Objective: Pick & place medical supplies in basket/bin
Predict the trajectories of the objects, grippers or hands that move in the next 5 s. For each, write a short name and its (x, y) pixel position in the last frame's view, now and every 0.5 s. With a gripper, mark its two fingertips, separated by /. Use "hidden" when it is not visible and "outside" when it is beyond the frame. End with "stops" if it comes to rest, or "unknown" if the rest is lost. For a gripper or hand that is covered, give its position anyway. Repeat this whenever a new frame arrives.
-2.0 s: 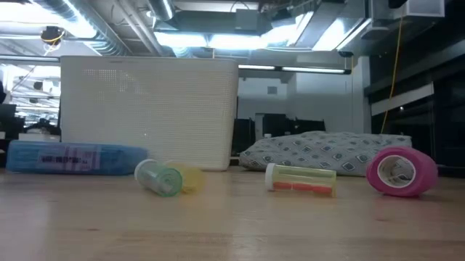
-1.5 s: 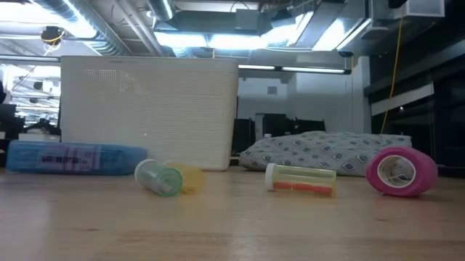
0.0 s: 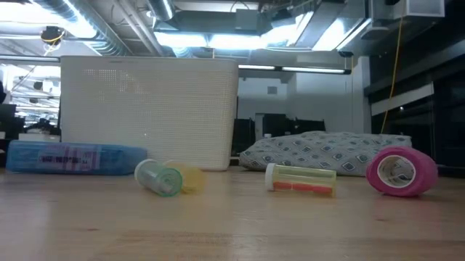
left gripper: outside outside outside outside outside (113, 30)/(142, 15) (121, 37)/(151, 28) (132, 38)/(159, 27) (150, 52)/(170, 46) (139, 78)/(166, 82) (104, 122)/(146, 126)
right gripper: outside (367, 7)/(377, 2) (348, 17)/(361, 6) (342, 18)/(355, 7) (329, 19)/(342, 9) (316, 21)/(329, 10) (310, 15)/(323, 8) (310, 14)/(323, 8) (310, 18)/(323, 9) (308, 23)/(321, 12) (306, 26)/(320, 13)

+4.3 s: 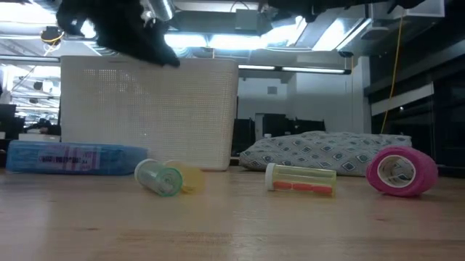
green pill bottle with white cap: (158, 178) (158, 178) (158, 178) (158, 178) (153, 178) (152, 178) (152, 175) (135, 139) (86, 67) hidden hidden
left gripper: (162, 65)/(178, 65) (105, 99)/(147, 107) (103, 156)/(146, 153) (126, 157)/(162, 153) (119, 175)/(158, 167) (119, 188)/(155, 176) (123, 185)/(153, 172) (110, 152)/(137, 138) (57, 82)/(93, 68) outside outside

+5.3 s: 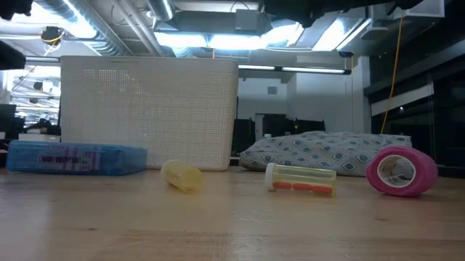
yellow pill bottle: (182, 176) (182, 176) (182, 176) (183, 177) (186, 177) (184, 177) (181, 177) (170, 165) (97, 99) (38, 49) hidden
left gripper: outside (55, 85)/(88, 85) (115, 129)/(143, 125) (163, 157)/(189, 148) (160, 165)/(190, 156) (156, 177)/(188, 166) (155, 186)/(187, 174) (145, 176)/(171, 161) (68, 106)/(100, 95) (1, 52)/(39, 45) outside

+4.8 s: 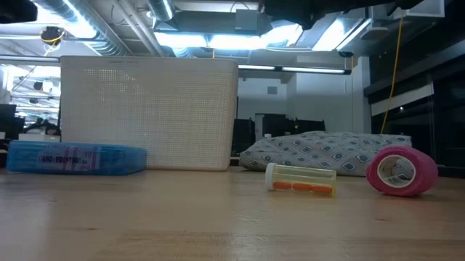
yellow bottle with orange pills: (301, 180) (301, 180) (301, 180) (301, 180) (301, 180) (301, 180) (301, 180) (301, 180) (301, 180) (294, 174) (262, 146)
left gripper: outside outside outside (36, 120)/(77, 115) (148, 127)/(175, 122) (261, 134)/(274, 129) (281, 158)/(292, 148) (278, 181)/(290, 166) (272, 186)/(283, 168) (268, 180)/(277, 165) (235, 148)/(245, 136)

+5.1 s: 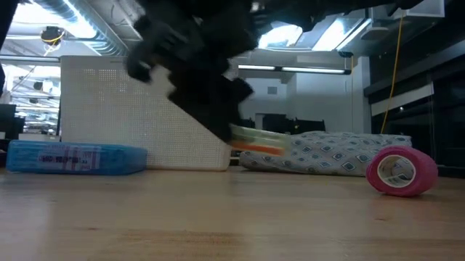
yellow bottle with orange pills: (256, 140) (92, 107) hidden hidden hidden hidden hidden hidden hidden hidden hidden
left gripper: (228, 142)/(239, 130) (65, 95)/(96, 99) outside outside outside outside outside outside (179, 73)/(216, 68) (188, 63)/(225, 43) (188, 64)/(227, 49)
right gripper: (306, 31)/(320, 17) (306, 31)/(320, 17) (306, 31)/(320, 17) (306, 31)/(320, 17) (306, 31)/(320, 17) (306, 31)/(320, 17) (306, 31)/(320, 17) (302, 33)/(316, 20) (308, 54)/(320, 41) (330, 69)/(344, 53) (316, 90)/(331, 92)

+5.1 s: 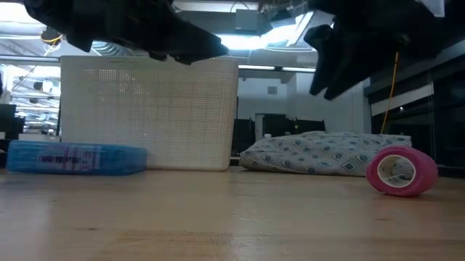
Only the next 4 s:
pink bandage roll: (402, 172) (402, 172) (403, 172) (404, 172) (391, 166) (374, 146) (403, 95) hidden hidden
left gripper: (188, 65)/(227, 51) (187, 69)/(229, 54) (186, 71)/(228, 56) (185, 72)/(227, 58) (184, 74)/(226, 61) (184, 75)/(226, 62) stops
right gripper: (313, 94)/(328, 99) (308, 113)/(326, 121) (333, 132)/(376, 143) (358, 151)/(425, 165) (360, 162)/(418, 178) (354, 155)/(397, 170) (385, 104)/(426, 112) outside outside

